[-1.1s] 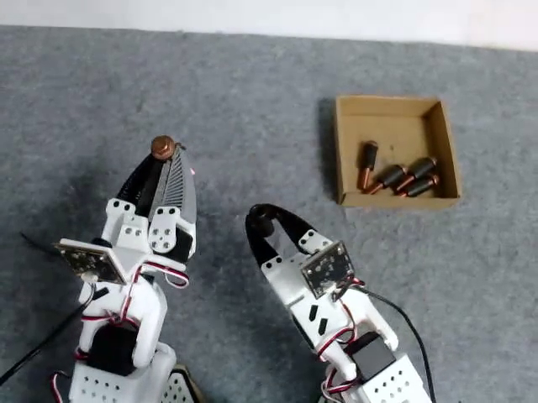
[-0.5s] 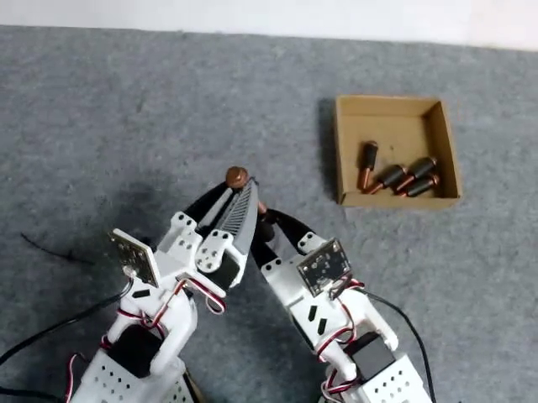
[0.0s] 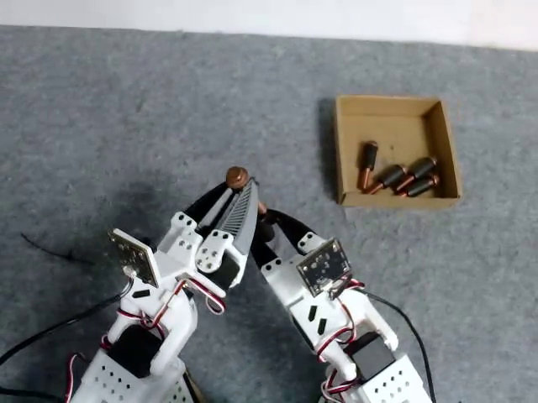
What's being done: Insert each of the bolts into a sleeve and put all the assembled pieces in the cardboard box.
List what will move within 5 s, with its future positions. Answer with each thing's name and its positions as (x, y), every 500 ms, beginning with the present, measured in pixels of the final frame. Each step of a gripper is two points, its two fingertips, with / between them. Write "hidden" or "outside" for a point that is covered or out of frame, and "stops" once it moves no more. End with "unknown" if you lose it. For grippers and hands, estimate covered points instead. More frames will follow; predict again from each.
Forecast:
copper bolt: (247, 191) (248, 192) (249, 194) (250, 198) (258, 209) (263, 216) (267, 219) (284, 224) (308, 216) (333, 207) hidden
black sleeve: (264, 229) (266, 228) (268, 227) (269, 230) (270, 232) (269, 230) (271, 228) (283, 225) (308, 218) (333, 210) hidden
left gripper: (233, 182)/(253, 179) (234, 184)/(254, 181) (234, 187)/(255, 183) (236, 190)/(256, 187) (244, 201)/(263, 198) (248, 205)/(281, 210) (241, 201)/(293, 214) (218, 188)/(262, 191) (200, 182)/(225, 183) (182, 175)/(187, 175) (182, 175)/(187, 175)
right gripper: (250, 222)/(266, 211) (252, 221)/(268, 210) (254, 220)/(269, 209) (255, 222)/(270, 212) (254, 225)/(270, 213) (254, 225)/(269, 213) (256, 224)/(271, 212) (268, 219)/(285, 208) (294, 211)/(312, 202) (320, 202)/(340, 196) (367, 112)/(380, 114)

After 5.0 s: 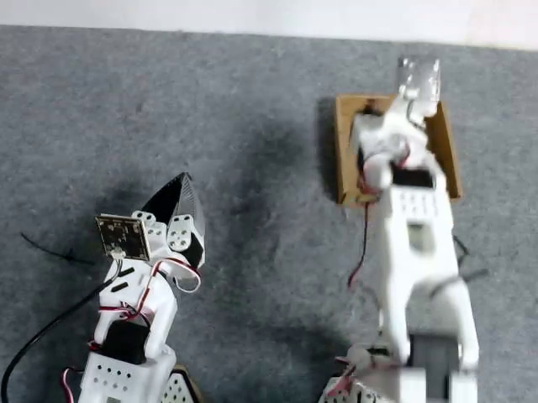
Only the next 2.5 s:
left gripper: (182, 175)/(187, 175) (182, 175)/(187, 175) (182, 175)/(187, 175) (182, 179)/(188, 178) (184, 185)/(189, 185) (177, 241)/(182, 241)
right gripper: (367, 112)/(380, 114) (388, 149)/(407, 153) (376, 136)/(391, 138) (362, 159)/(372, 160) (345, 213)/(351, 212) (342, 243)/(349, 243)

